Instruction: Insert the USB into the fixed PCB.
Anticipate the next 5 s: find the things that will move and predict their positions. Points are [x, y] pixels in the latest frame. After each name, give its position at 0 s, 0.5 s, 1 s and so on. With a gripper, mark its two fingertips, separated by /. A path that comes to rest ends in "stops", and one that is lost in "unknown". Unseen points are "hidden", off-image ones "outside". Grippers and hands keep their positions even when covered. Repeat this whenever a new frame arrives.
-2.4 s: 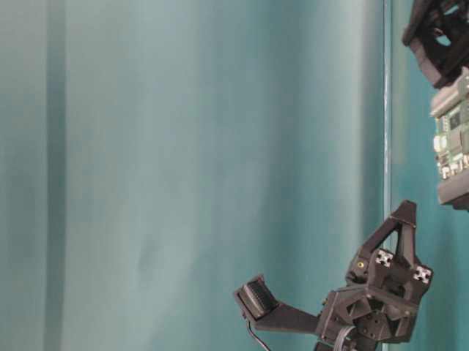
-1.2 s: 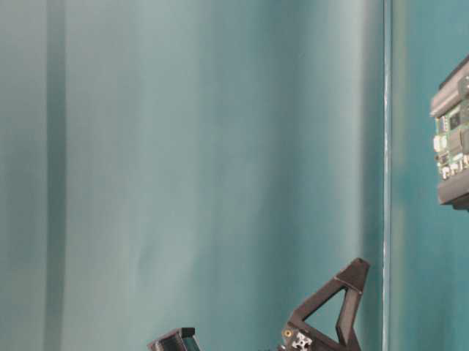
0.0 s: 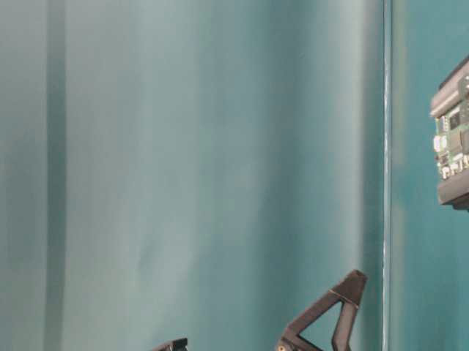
left gripper: [355, 271]/[366, 276] [366, 275]/[376, 282] [371, 276]/[381, 283] [374, 277]/[385, 284] outside outside outside outside outside outside outside

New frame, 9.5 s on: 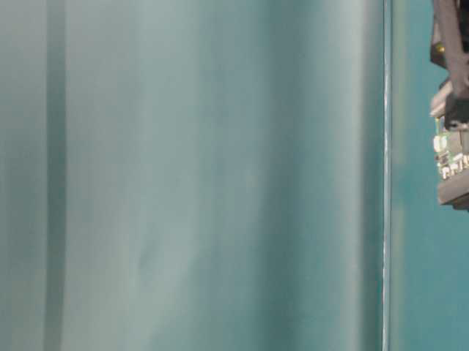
right gripper: outside outside outside outside outside [352, 41]/[366, 40] [289, 38]/[302, 38] [185, 24]/[197, 25] outside outside outside

